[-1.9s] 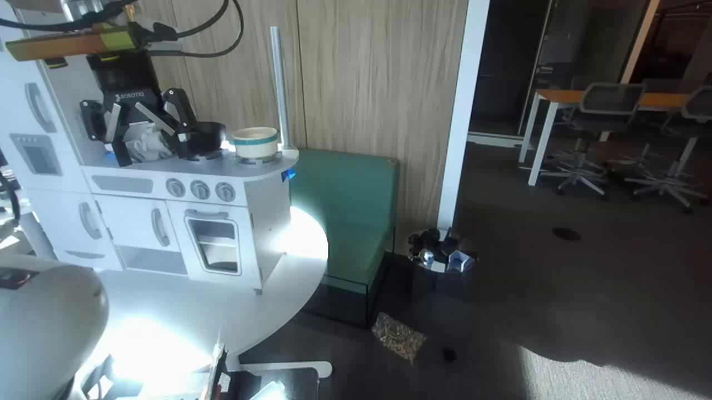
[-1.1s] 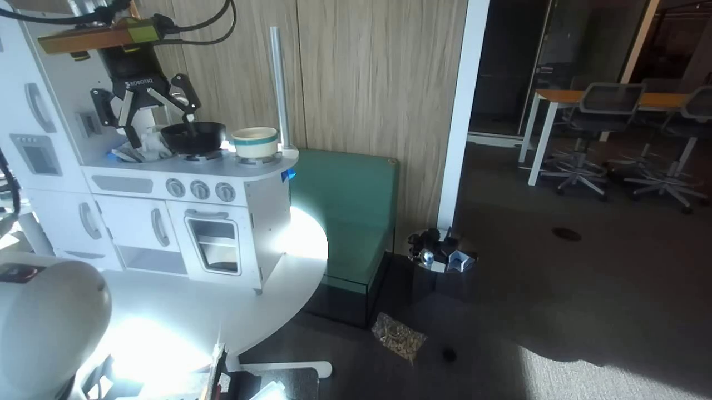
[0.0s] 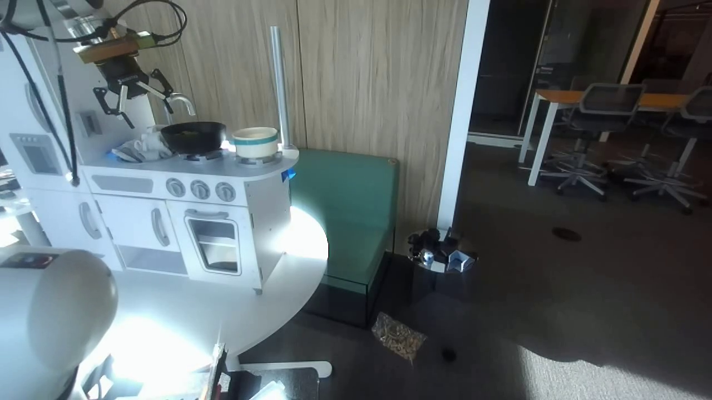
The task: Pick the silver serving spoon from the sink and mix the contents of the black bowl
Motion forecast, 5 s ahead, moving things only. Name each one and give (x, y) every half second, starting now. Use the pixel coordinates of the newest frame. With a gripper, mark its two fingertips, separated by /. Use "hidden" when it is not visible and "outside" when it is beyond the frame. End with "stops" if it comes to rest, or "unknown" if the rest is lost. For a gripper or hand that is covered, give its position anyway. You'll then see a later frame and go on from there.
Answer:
gripper: (171, 114)/(136, 128) (143, 125)/(108, 136) (144, 132)/(110, 140) (147, 135)/(115, 145) (142, 143)/(111, 152) (147, 152)/(118, 160) (137, 161)/(127, 164) (132, 160)/(131, 160) (137, 151)/(117, 158) (133, 152)/(124, 155) (132, 152)/(130, 152)

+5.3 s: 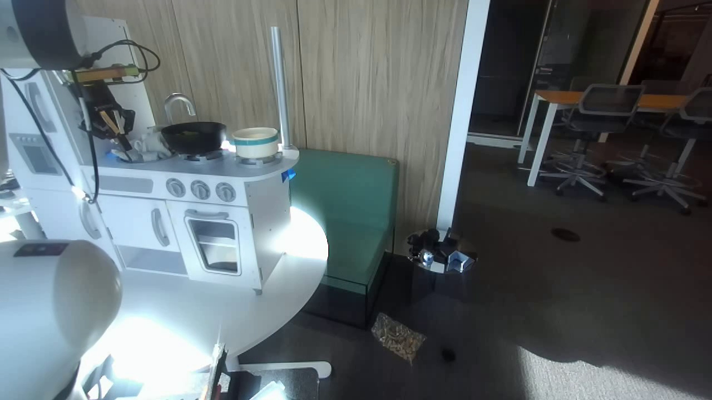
silver serving spoon: (138, 153) (139, 126) (140, 100) (148, 93) (163, 109) (175, 117) (186, 122) (192, 123) (197, 124) (199, 125) (188, 127)
gripper: (129, 150)/(128, 150) (114, 118)/(112, 119) (121, 88)/(119, 89) (143, 83)/(141, 84) (156, 99)/(154, 100) (168, 102)/(166, 102) (185, 111)/(183, 112) (190, 117)/(188, 117) (200, 112)/(198, 112) (206, 118)/(204, 118) (186, 118)/(184, 118)

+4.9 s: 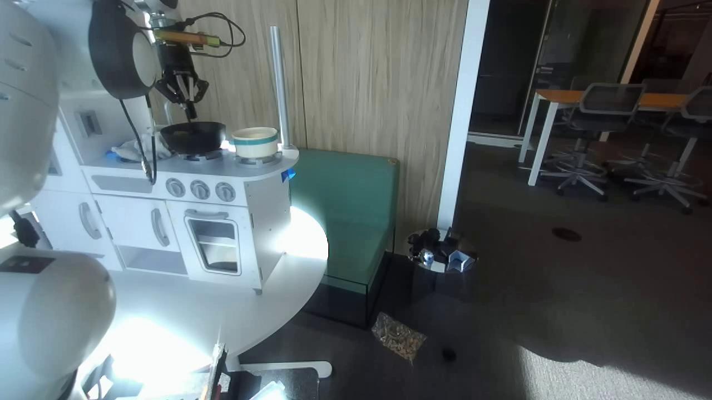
silver serving spoon: (191, 128) (178, 124) (193, 121) (204, 121) (204, 123) (199, 124) (191, 122) (193, 120) (197, 115) (188, 108) (169, 109)
gripper: (195, 119)/(193, 119) (175, 114)/(173, 114) (197, 110)/(195, 110) (208, 110)/(206, 111) (210, 114)/(208, 114) (202, 115)/(200, 115) (186, 113)/(184, 113) (195, 110)/(193, 111) (197, 107)/(195, 107) (185, 91)/(184, 91) (161, 97)/(159, 98)

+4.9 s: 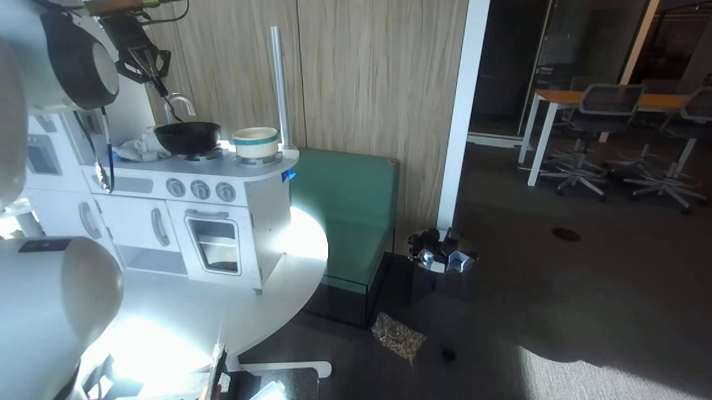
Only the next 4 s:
silver serving spoon: (172, 110) (158, 105) (142, 97) (141, 100) (150, 120) (146, 141) (148, 149) stops
gripper: (167, 95)/(165, 95) (150, 93)/(148, 94) (138, 80)/(137, 81) (140, 85)/(138, 86) (155, 115)/(153, 116) (148, 132)/(146, 133) (151, 143)/(150, 144) (151, 132)/(132, 138) (161, 118)/(129, 127)

